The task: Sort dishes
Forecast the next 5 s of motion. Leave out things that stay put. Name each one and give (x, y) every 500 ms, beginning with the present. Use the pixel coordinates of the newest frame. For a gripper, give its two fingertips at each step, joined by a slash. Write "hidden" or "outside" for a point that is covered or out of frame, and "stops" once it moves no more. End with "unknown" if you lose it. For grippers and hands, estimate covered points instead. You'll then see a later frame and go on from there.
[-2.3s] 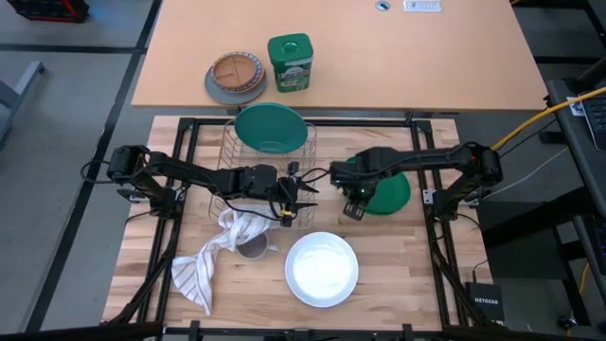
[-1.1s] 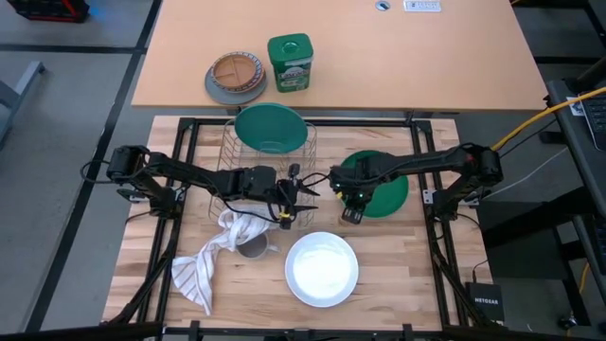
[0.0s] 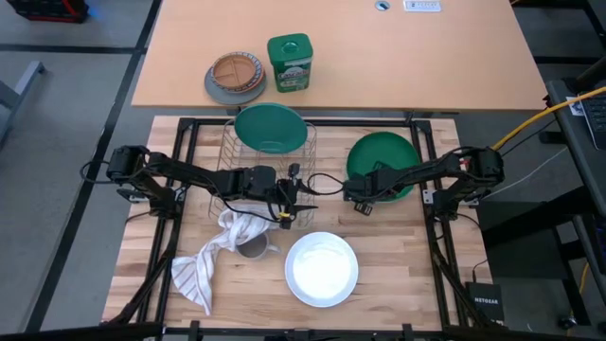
robot's right gripper: (367, 191)/(370, 184) (367, 185)/(370, 178) (372, 201)/(375, 194) (374, 201)/(377, 196) (360, 206)/(362, 202) (360, 205)/(363, 201) (360, 204)/(362, 199) (358, 202)/(360, 198) (357, 203)/(360, 199) (359, 202)/(359, 201) (365, 199)/(366, 199)

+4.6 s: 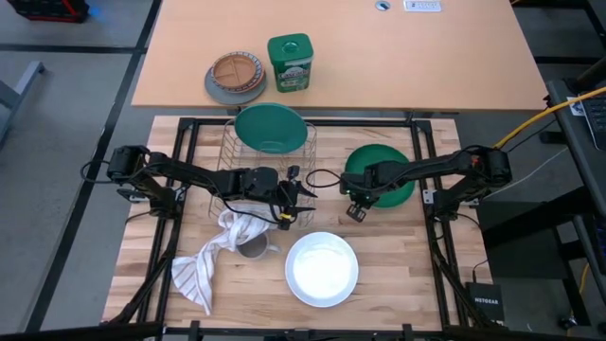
dark green plate: (380, 176) (383, 177) (376, 169) (367, 166) (363, 160) (348, 165) (341, 150) (337, 152) (328, 160) (315, 163) (307, 164)
robot's left gripper: (317, 198)/(315, 209) (317, 198)/(315, 209) (318, 207)/(315, 218) (320, 190)/(320, 201) (317, 176)/(320, 186) (304, 168)/(307, 179) (282, 180)/(283, 192) (281, 186)/(281, 198) (276, 158)/(280, 170) (269, 147)/(276, 154) (266, 148)/(273, 154)
robot's right gripper: (360, 202)/(360, 201) (365, 198)/(366, 198) (362, 192)/(362, 191) (357, 196)/(357, 196) (356, 199)/(356, 199) (344, 202)/(344, 202) (347, 185)/(347, 185) (347, 186)/(347, 185) (329, 202)/(329, 202) (320, 207)/(320, 207) (318, 206)/(318, 205)

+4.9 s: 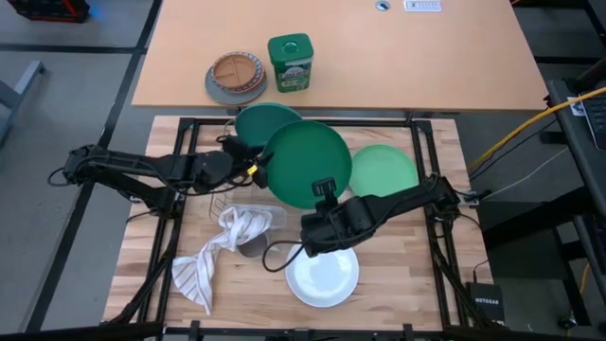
dark green plate: (307, 164) (309, 164) (303, 172) (297, 173) (289, 145) (273, 126) (270, 127) (271, 132) (273, 130) (269, 135) (267, 139)
robot's left gripper: (267, 147)/(274, 153) (268, 150)/(271, 153) (269, 152)/(269, 152) (265, 146)/(265, 146) (259, 115)/(259, 115) (249, 100)/(249, 100) (256, 99)/(256, 99) (266, 105)/(266, 105) (268, 103)/(268, 103) (267, 113)/(267, 113) (272, 124)/(272, 125)
robot's right gripper: (318, 206)/(318, 206) (317, 206)/(317, 206) (311, 218)/(310, 215) (313, 226)/(312, 223) (326, 233)/(325, 230) (329, 214)/(329, 212) (347, 193)/(346, 191) (352, 191)/(352, 188) (354, 191)/(354, 189) (355, 186)/(354, 184) (351, 175)/(351, 173)

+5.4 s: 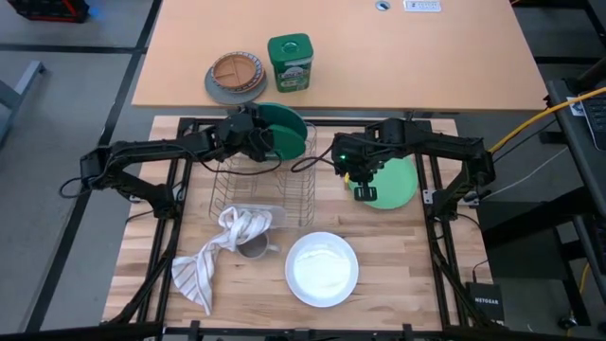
robot's left gripper: (274, 122)/(274, 126) (276, 113)/(278, 123) (272, 107)/(274, 118) (272, 108)/(275, 119) (280, 118)/(281, 129) (278, 117)/(280, 128) (278, 121)/(280, 131) (281, 119)/(284, 129) (285, 146)/(287, 157) (281, 174)/(282, 186) (279, 176)/(281, 188)
robot's right gripper: (351, 177)/(351, 175) (352, 177)/(352, 175) (352, 177)/(352, 175) (350, 177)/(350, 175) (348, 176)/(348, 174) (348, 176)/(348, 174) (348, 176)/(348, 174) (355, 174)/(355, 172) (357, 161)/(357, 159) (367, 189)/(367, 188) (359, 203)/(360, 202)

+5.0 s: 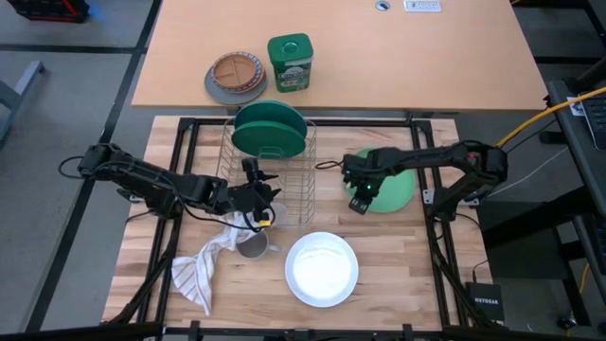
light green plate: (381, 179) (378, 183) (377, 184) (377, 184) (377, 183) (379, 177) (382, 168) (384, 165) (379, 164) (356, 171) (352, 141)
robot's right gripper: (359, 204)/(360, 202) (357, 207)/(358, 205) (351, 210)/(355, 205) (349, 209)/(352, 203) (349, 208)/(353, 202) (355, 202)/(356, 201) (365, 194)/(365, 193) (365, 190)/(365, 189) (363, 187)/(364, 187) (353, 180)/(353, 180) (351, 169)/(351, 169)

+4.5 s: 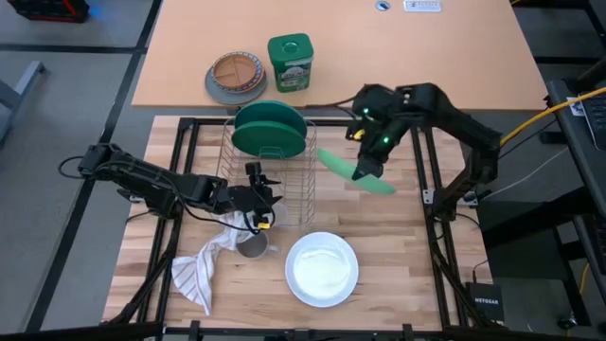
light green plate: (356, 171) (352, 141) (349, 133) (343, 137) (330, 142) (318, 147) (315, 147) (314, 146) (313, 151) (306, 134) (294, 131)
robot's left gripper: (281, 183)/(283, 195) (282, 183)/(284, 195) (288, 163)/(294, 175) (279, 135)/(288, 144) (278, 132)/(287, 141) (276, 128)/(286, 137) (272, 116)/(282, 125) (278, 122)/(282, 126) (280, 125)/(281, 125) (273, 112)/(274, 112) (266, 111)/(266, 111)
robot's right gripper: (353, 180)/(353, 180) (351, 169)/(351, 169) (356, 171)/(356, 170) (352, 175)/(352, 175) (336, 179)/(336, 178) (334, 180)/(334, 180) (334, 179)/(334, 179) (333, 179)/(333, 178) (333, 184)/(332, 182) (326, 190)/(326, 182) (343, 205)/(343, 196)

